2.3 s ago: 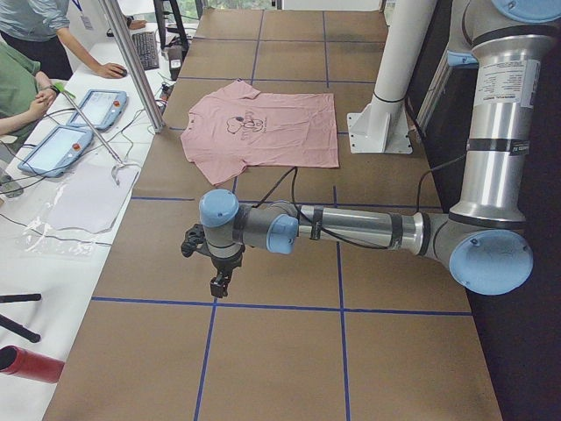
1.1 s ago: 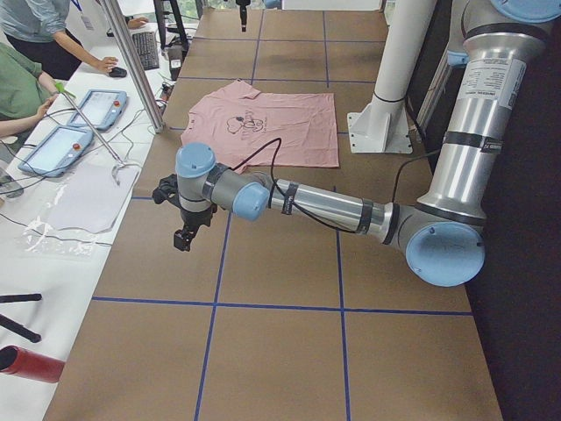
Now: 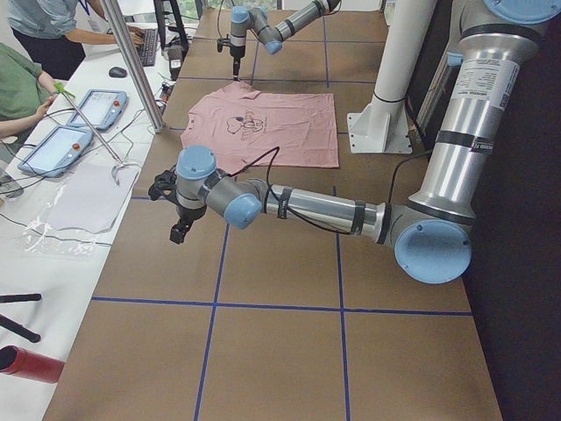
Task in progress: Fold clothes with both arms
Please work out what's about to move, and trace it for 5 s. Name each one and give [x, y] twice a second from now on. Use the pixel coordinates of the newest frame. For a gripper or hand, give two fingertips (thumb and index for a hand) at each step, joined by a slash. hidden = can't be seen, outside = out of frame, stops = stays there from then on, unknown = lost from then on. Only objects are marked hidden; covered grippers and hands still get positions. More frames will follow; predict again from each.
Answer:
blue-shirted person's right hand: [137, 36]/[144, 38] [138, 36]/[145, 38] [135, 39]/[142, 43] [136, 39]/[143, 42] [137, 38]/[145, 41] [138, 37]/[146, 39] [133, 40]/[140, 43] [125, 44]/[131, 48] [121, 48]/[126, 53] [123, 52]/[130, 55] [132, 45]/[138, 49]
robot's left gripper: [180, 240]/[197, 217] [180, 239]/[197, 216] [183, 237]/[200, 214] [185, 236]/[201, 213] [185, 237]/[201, 214] [185, 237]/[201, 214] [185, 239]/[201, 216] [184, 237]/[200, 214] [190, 206]/[201, 185] [205, 188]/[209, 170] [212, 188]/[215, 171]
robot's right gripper: [237, 82]/[238, 73] [239, 85]/[240, 76] [240, 85]/[241, 79] [239, 83]/[240, 82] [235, 82]/[235, 82] [232, 90]/[232, 90] [227, 100]/[226, 100] [228, 106]/[228, 103] [233, 103]/[235, 93] [239, 81]/[242, 71] [243, 73]/[245, 64]

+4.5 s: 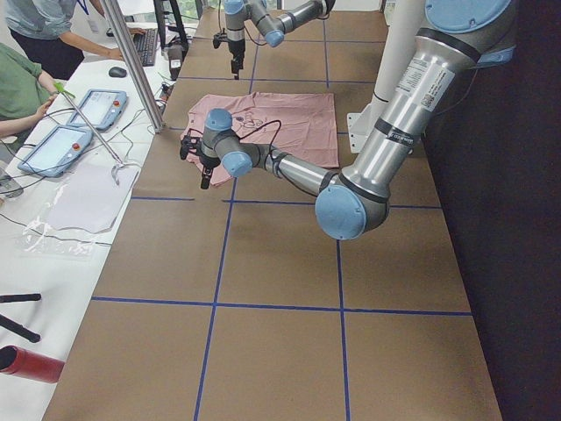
blue-shirted person's right hand: [124, 52]/[130, 55] [132, 45]/[139, 48] [136, 42]/[143, 45] [138, 41]/[145, 44] [139, 40]/[147, 43] [138, 38]/[145, 41] [138, 38]/[145, 39] [138, 37]/[145, 39] [137, 37]/[145, 39] [135, 39]/[142, 41] [128, 50]/[136, 53]
robot's left gripper: [206, 188]/[210, 169] [212, 188]/[215, 172] [213, 189]/[215, 175] [214, 185]/[215, 180] [218, 172]/[218, 172] [222, 136]/[222, 136] [223, 132]/[223, 131] [225, 128]/[224, 116] [241, 138]/[241, 120] [260, 148]/[261, 129] [267, 146]/[268, 127]
robot's right gripper: [239, 80]/[243, 70] [243, 73]/[246, 64] [243, 73]/[246, 64] [243, 74]/[246, 64] [243, 74]/[246, 64] [243, 74]/[246, 64] [244, 73]/[246, 64] [244, 73]/[247, 64] [261, 74]/[264, 66] [294, 88]/[297, 81] [321, 97]/[323, 89]

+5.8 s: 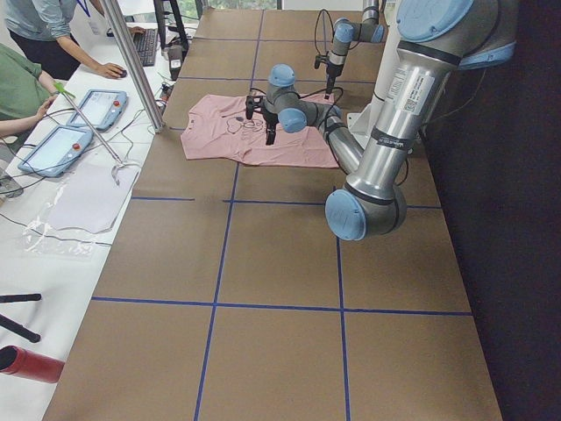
blue-shirted person's right hand: [118, 67]/[126, 70] [118, 67]/[126, 70] [118, 67]/[126, 70] [118, 67]/[126, 70] [119, 65]/[127, 69] [123, 56]/[131, 59] [128, 47]/[135, 49] [122, 51]/[128, 54] [122, 50]/[128, 53] [133, 39]/[140, 42] [135, 37]/[142, 39]
robot's left gripper: [268, 144]/[268, 126] [268, 144]/[268, 125] [268, 142]/[268, 124] [268, 142]/[269, 123] [282, 153]/[281, 135] [326, 167]/[319, 151] [342, 167]/[333, 153] [338, 167]/[329, 154] [337, 169]/[328, 156] [337, 169]/[329, 157] [334, 166]/[332, 163]

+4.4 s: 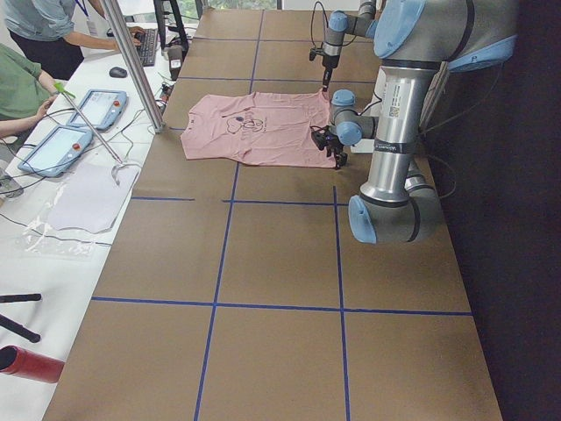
pink T-shirt: [261, 129] [261, 129] [261, 128] [266, 128] [274, 127] [281, 126] [272, 128] [262, 130] [256, 130] stops
blue-shirted person's right hand: [133, 39]/[140, 42] [134, 38]/[141, 40] [135, 36]/[142, 38] [135, 35]/[142, 37] [134, 36]/[141, 38] [133, 37]/[140, 39] [122, 46]/[128, 48] [111, 56]/[117, 58] [111, 63]/[117, 71] [83, 47]/[88, 54] outside
blue-shirted person's left hand: [138, 31]/[145, 32] [139, 30]/[147, 31] [141, 30]/[149, 30] [142, 29]/[150, 29] [142, 28]/[150, 27] [142, 27]/[151, 25] [141, 27]/[149, 25] [140, 26]/[148, 25] [140, 27]/[148, 26] [109, 12]/[115, 13] outside
robot's left gripper: [337, 169]/[329, 157] [335, 167]/[331, 161] [333, 163]/[333, 163] [335, 154]/[334, 153] [344, 138]/[343, 137] [357, 131]/[356, 130] [321, 129]/[321, 128] [268, 140]/[268, 139] [237, 153]/[237, 153] [223, 160]/[223, 160] [219, 157]/[219, 156]
robot's right gripper: [325, 92]/[325, 92] [325, 92]/[325, 92] [325, 92]/[325, 92] [327, 88]/[328, 87] [340, 79]/[340, 78] [346, 72]/[346, 72] [309, 68]/[309, 68] [264, 77]/[264, 77] [241, 80]/[241, 80] [237, 82]/[237, 82] [233, 84]/[234, 84]

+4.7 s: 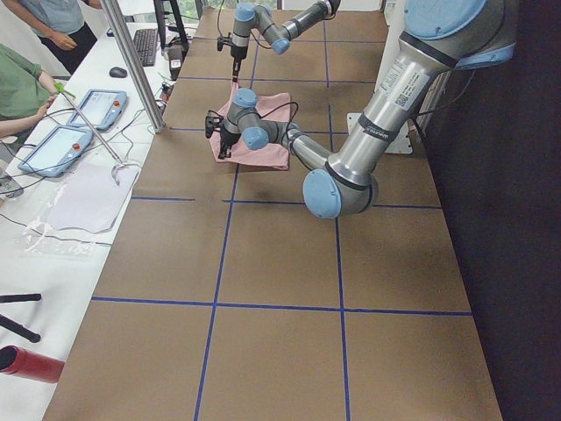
pink T-shirt: [252, 131] [251, 131] [251, 131] [251, 131] [251, 131] [251, 132] [251, 132] [251, 132] [252, 131] [270, 123] [289, 114]
blue-shirted person's right hand: [71, 40]/[76, 46] outside outside outside outside [109, 47]/[115, 48] [110, 47]/[115, 49] [112, 46]/[118, 48] [125, 40]/[132, 42] stops
blue-shirted person's left hand: [96, 6]/[102, 8] outside outside outside outside [92, 15]/[97, 20] [113, 21]/[119, 24] [131, 26]/[139, 26] [132, 26]/[139, 26] [133, 27]/[140, 28] [134, 29]/[141, 30]
robot's left gripper: [221, 158]/[221, 158] [219, 157]/[219, 157] [220, 158]/[220, 157] [220, 159]/[220, 155] [222, 160]/[220, 144] [225, 151]/[224, 134] [230, 150]/[228, 132] [231, 148]/[229, 130] [231, 149]/[229, 132] [232, 148]/[230, 131] [237, 144]/[235, 126]
robot's right gripper: [235, 83]/[235, 83] [233, 85]/[233, 84] [231, 85]/[231, 85] [232, 87]/[232, 85] [237, 88]/[238, 80] [267, 93]/[271, 85] [279, 98]/[284, 90] [282, 100]/[286, 93] [285, 98]/[285, 98] [299, 92]/[299, 92] [333, 85]/[333, 85]

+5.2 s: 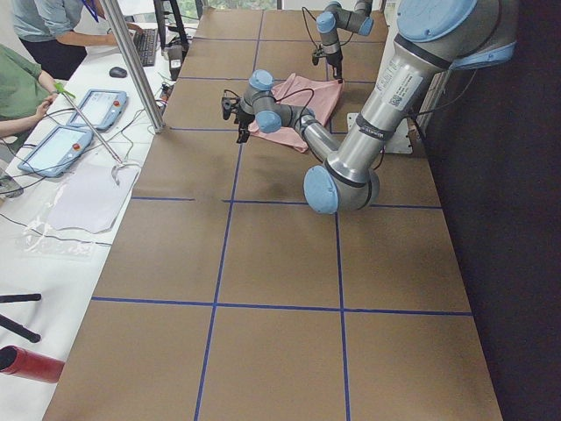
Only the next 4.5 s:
pink T-shirt: [296, 111] [297, 111] [297, 111] [297, 111] [297, 111] [297, 111] [294, 113] [289, 116] [280, 121] [270, 126]
blue-shirted person's right hand: [128, 38]/[135, 39] [133, 36]/[140, 38] [137, 34]/[144, 36] [135, 33]/[142, 35] [137, 35]/[144, 37] [139, 36]/[147, 39] [138, 38]/[146, 40] [133, 40]/[141, 42] [124, 45]/[131, 48] [111, 53]/[118, 57]
robot's left gripper: [239, 142]/[237, 124] [260, 141]/[255, 124] [301, 146]/[291, 133] [312, 151]/[302, 139] [312, 152]/[302, 141] [307, 151]/[304, 147] [301, 147]/[300, 146] [274, 148]/[274, 147] [238, 147]/[237, 147] [213, 141]/[213, 141]
robot's right gripper: [343, 83]/[343, 83] [336, 86]/[339, 80] [310, 80]/[316, 71] [303, 80]/[310, 72] [303, 80]/[309, 72] [302, 79]/[309, 71] [301, 78]/[308, 71] [299, 77]/[307, 70] [295, 76]/[302, 68] [294, 75]/[301, 68]

